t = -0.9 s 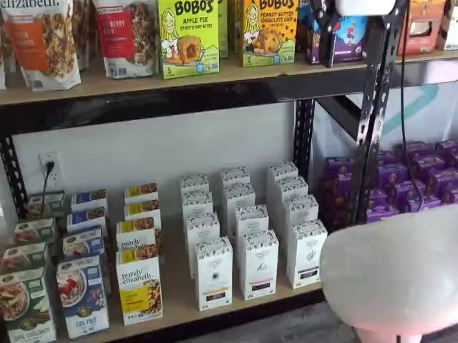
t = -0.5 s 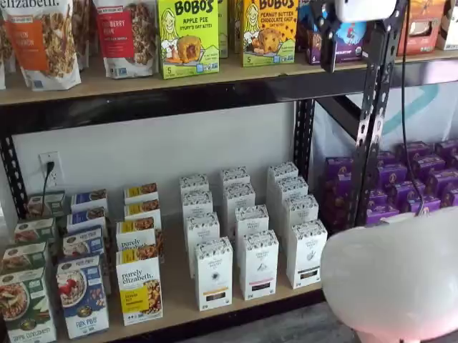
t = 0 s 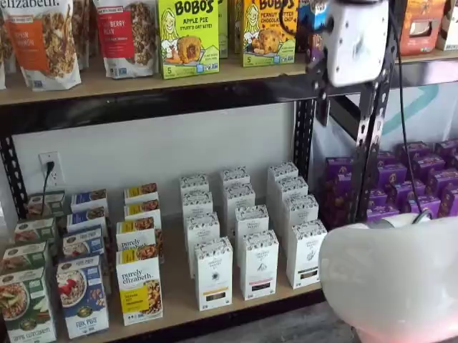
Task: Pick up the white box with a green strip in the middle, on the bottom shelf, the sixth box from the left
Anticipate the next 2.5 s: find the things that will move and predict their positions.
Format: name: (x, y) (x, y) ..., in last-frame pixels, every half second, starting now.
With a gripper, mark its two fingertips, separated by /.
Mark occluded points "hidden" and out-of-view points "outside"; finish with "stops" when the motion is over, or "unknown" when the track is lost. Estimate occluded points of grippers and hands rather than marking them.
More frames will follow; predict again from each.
robot gripper: (323, 126)/(364, 121) (320, 177)/(355, 180) (313, 217)/(343, 220) (298, 247)/(326, 253) (290, 258)/(317, 266) (288, 256)/(316, 262)

